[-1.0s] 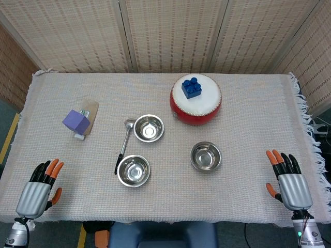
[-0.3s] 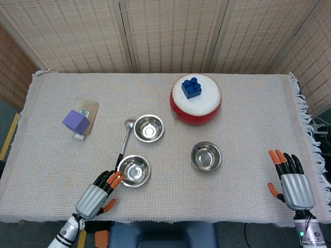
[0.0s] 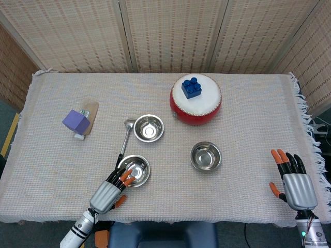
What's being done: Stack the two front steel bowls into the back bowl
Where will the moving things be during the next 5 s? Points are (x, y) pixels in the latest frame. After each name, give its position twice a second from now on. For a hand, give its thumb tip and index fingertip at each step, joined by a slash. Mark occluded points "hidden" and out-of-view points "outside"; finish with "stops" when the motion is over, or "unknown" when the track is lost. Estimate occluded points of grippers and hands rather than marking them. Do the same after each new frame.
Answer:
steel bowl: (133, 171) (132, 171) (128, 143) (141, 128) (153, 131) (152, 127) stops
steel bowl: (206, 157) (206, 157) (206, 157) (206, 157) (206, 157) (206, 157) (206, 157) (206, 157) (201, 156) (177, 142) (158, 128)
left robot hand: (125, 196)/(134, 178) (122, 177)/(126, 160) (118, 144)/(121, 127) (134, 125)/(136, 111) (146, 129)/(150, 114) (144, 137)/(152, 118) (135, 142)/(143, 123) (108, 150)/(113, 128) (92, 156)/(95, 133) (79, 158)/(82, 134) (70, 156)/(71, 133)
right robot hand: (271, 183)/(272, 150) (271, 184)/(273, 151) (274, 182)/(277, 149) (277, 180)/(281, 147) (279, 181)/(283, 147) (279, 181)/(283, 148) (258, 183)/(253, 151) (222, 177)/(213, 153) (202, 163)/(199, 144) (182, 148)/(178, 126) (163, 137)/(158, 118)

